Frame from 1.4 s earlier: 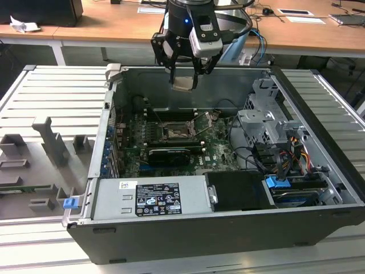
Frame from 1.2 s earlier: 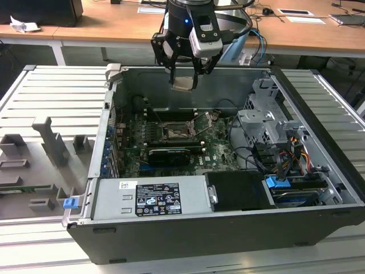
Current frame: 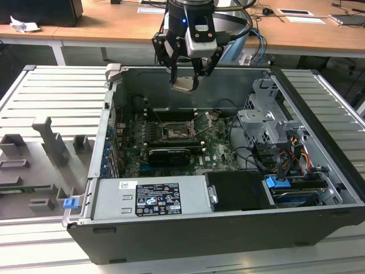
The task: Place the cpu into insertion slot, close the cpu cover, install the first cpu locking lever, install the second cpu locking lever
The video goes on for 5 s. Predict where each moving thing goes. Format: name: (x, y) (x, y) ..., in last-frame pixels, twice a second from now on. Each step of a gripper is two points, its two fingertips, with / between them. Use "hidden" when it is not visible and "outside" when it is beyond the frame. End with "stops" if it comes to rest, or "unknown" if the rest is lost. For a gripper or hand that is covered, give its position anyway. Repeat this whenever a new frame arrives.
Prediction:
silver CPU chip: (184, 84) (184, 84) (184, 85) (185, 86) (185, 86) (185, 87) (185, 88) (186, 90) (186, 91) stops
gripper: (193, 90)/(175, 85) (194, 91)/(176, 85) (194, 91)/(176, 85) (194, 92)/(177, 85) (194, 94)/(178, 86) (194, 95)/(179, 86) (194, 96)/(180, 87) (193, 98)/(181, 89) (193, 100)/(182, 90) stops

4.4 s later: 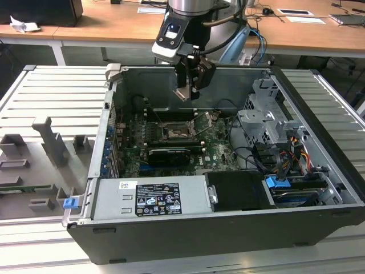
silver CPU chip: (186, 92) (186, 94) (186, 95) (186, 96) (186, 98) (186, 99) (186, 101) (186, 103) (185, 104) (185, 106) (184, 108)
gripper: (193, 101)/(182, 91) (192, 102)/(183, 91) (192, 103)/(184, 92) (191, 105)/(184, 94) (190, 107)/(185, 95) (189, 108)/(183, 97) (188, 109)/(183, 98) (188, 110)/(183, 99) (188, 111)/(183, 99) (187, 113)/(183, 102) (186, 117)/(182, 105)

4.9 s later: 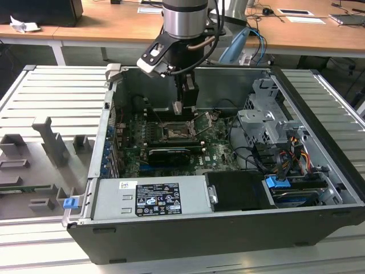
silver CPU chip: (184, 108) (184, 110) (184, 113) (184, 115) (183, 119) (183, 123) (183, 124) stops
gripper: (186, 116)/(182, 104) (185, 119)/(183, 107) (184, 121)/(184, 109) (183, 124)/(184, 112) (184, 127)/(182, 115) (183, 131)/(181, 119) (183, 133)/(181, 121) (183, 133)/(181, 121) (182, 133)/(181, 121) stops

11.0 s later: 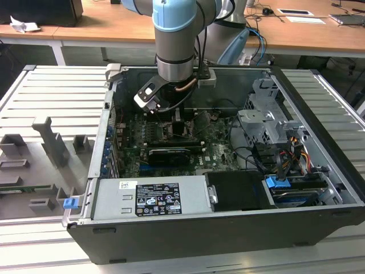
gripper: (178, 140)/(177, 126) (178, 139)/(177, 125) (178, 137)/(177, 124) (178, 133)/(177, 128) (177, 130)/(177, 130) (177, 129)/(177, 129) (178, 129)/(178, 129) (179, 128)/(179, 128) (182, 126)/(182, 125) (182, 119)/(182, 119) (184, 119)/(184, 119)

